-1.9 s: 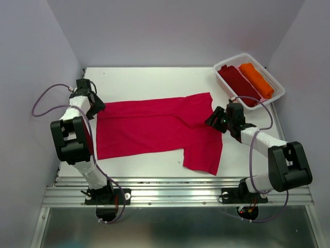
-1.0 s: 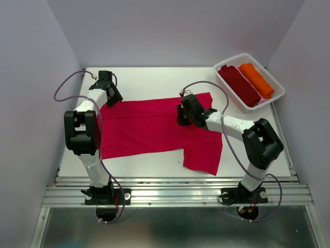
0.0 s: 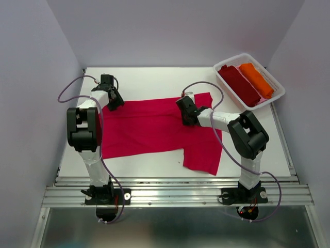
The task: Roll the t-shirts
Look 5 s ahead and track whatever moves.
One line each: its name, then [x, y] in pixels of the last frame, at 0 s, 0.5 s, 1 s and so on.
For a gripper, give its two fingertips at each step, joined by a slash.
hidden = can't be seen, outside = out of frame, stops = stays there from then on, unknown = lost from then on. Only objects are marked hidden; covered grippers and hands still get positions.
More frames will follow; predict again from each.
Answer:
crimson t-shirt: [164, 130] [164, 130] [164, 130] [164, 130] [165, 126] [165, 120] stops
robot's left gripper: [117, 109]/[122, 106] [117, 109]/[122, 106] [116, 110]/[123, 106] [119, 112]/[119, 112] [118, 113]/[118, 113] [117, 102]/[117, 102] [105, 125]/[112, 120] [99, 143]/[103, 137] [100, 151]/[106, 143] [104, 153]/[108, 147] [104, 151]/[107, 147]
robot's right gripper: [187, 121]/[189, 120] [186, 119]/[186, 119] [180, 123]/[186, 121] [203, 110]/[203, 110] [204, 103]/[204, 103] [202, 96]/[202, 96] [185, 96]/[195, 97] [190, 108]/[200, 109] stops

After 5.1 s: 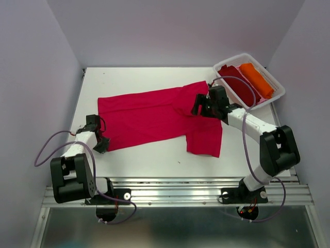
crimson t-shirt: [164, 118] [164, 118] [165, 118] [165, 118] [165, 117] [164, 113] [162, 108] stops
robot's left gripper: [106, 150]/[106, 150] [106, 146]/[106, 146] [107, 142]/[107, 142] [107, 141]/[107, 141] [107, 142]/[107, 142] [103, 127]/[103, 127] [100, 118]/[100, 118] [101, 119]/[101, 119] [100, 121]/[100, 121] [98, 131]/[105, 120] [100, 115]/[110, 103]
robot's right gripper: [191, 112]/[203, 114] [206, 130]/[220, 136] [213, 148]/[221, 154] [215, 149]/[216, 151] [221, 143]/[221, 143] [223, 113]/[223, 113] [220, 92]/[220, 92] [212, 85]/[212, 85] [208, 84]/[208, 84] [201, 82]/[205, 83] [198, 87]/[207, 90]

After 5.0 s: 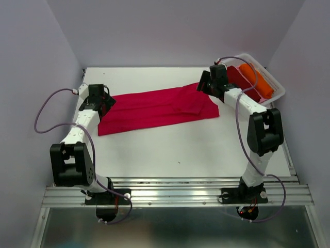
crimson t-shirt: [161, 107] [161, 107] [161, 107] [161, 107] [161, 107] [161, 107] [161, 107] [161, 107] [161, 107] [158, 104] [155, 100]
robot's left gripper: [100, 114]/[110, 103] [107, 117]/[119, 108] [108, 117]/[120, 108] [108, 118]/[120, 109] [108, 118]/[120, 109] [108, 118]/[120, 109] [109, 118]/[121, 109] [110, 119]/[122, 111] [116, 110]/[129, 104] [119, 104]/[131, 101] [116, 107]/[128, 104]
robot's right gripper: [198, 87]/[207, 90] [196, 108]/[203, 112] [194, 107]/[199, 110] [193, 111]/[199, 115] [194, 111]/[197, 112] [192, 104]/[192, 104] [181, 95]/[181, 95] [173, 88]/[178, 90] [190, 98]/[190, 98] [205, 113]/[205, 113] [197, 86]/[197, 86]

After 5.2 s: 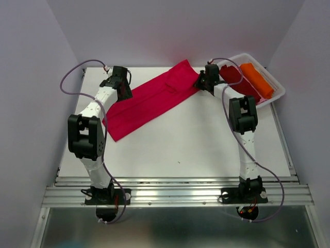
crimson t-shirt: [154, 99] [154, 99] [154, 99] [166, 111] [181, 123] [183, 124] [184, 124] [180, 123] [174, 122] stops
robot's left gripper: [113, 102]/[126, 98] [106, 109]/[118, 104] [101, 106]/[113, 99] [109, 110]/[122, 104] [141, 115]/[154, 113] [169, 104]/[169, 104] [151, 106]/[151, 106] [144, 108]/[144, 108] [144, 109]/[144, 109] [146, 109]/[146, 109] [151, 106]/[151, 106]
robot's right gripper: [193, 85]/[193, 85] [158, 106]/[166, 107] [151, 112]/[153, 113] [168, 122]/[168, 122] [203, 133]/[203, 133] [207, 109]/[207, 109] [198, 92]/[198, 92] [179, 84]/[179, 84] [166, 88]/[167, 88] [179, 83]/[183, 83] [195, 126]/[198, 126]

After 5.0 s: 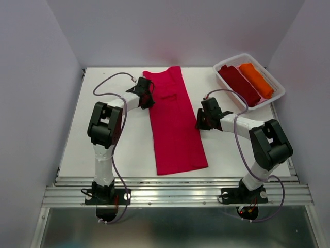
robot's left gripper: [152, 106]/[152, 106] [154, 98]/[154, 98] [141, 111]/[146, 110] [152, 148]/[160, 145] [151, 145]/[158, 142] [153, 145]/[158, 143] [155, 144]/[159, 143] [155, 144]/[159, 142] [158, 145]/[162, 143] stops
robot's right gripper: [195, 126]/[199, 127] [194, 128]/[197, 129] [199, 129]/[204, 130] [196, 153]/[203, 154] [185, 159]/[193, 158] [186, 162]/[190, 161] [185, 162]/[187, 162] [188, 161]/[188, 161] [188, 161]/[188, 161] [184, 163]/[184, 163] [179, 166]/[179, 166]

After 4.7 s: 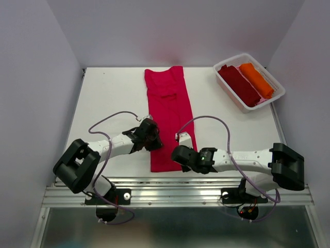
crimson t-shirt: [171, 120] [170, 120] [170, 120] [170, 120] [170, 120] [170, 120] [170, 119] [169, 111] [169, 113] [169, 115] [170, 118]
robot's left gripper: [160, 147]/[163, 145] [156, 140]/[160, 139] [149, 154]/[155, 151] [146, 169]/[153, 166] [150, 170]/[154, 168] [152, 169]/[152, 169] [155, 160]/[155, 160] [157, 136]/[157, 136] [156, 145]/[156, 145] [152, 155]/[152, 155] [151, 161]/[151, 161]
robot's right gripper: [183, 163]/[183, 163] [176, 167]/[180, 166] [187, 153]/[194, 153] [195, 165]/[202, 167] [193, 166]/[199, 167] [195, 166]/[196, 166] [195, 161]/[195, 161] [194, 144]/[194, 144] [193, 146]/[193, 146] [195, 152]/[195, 152] [197, 159]/[197, 159]

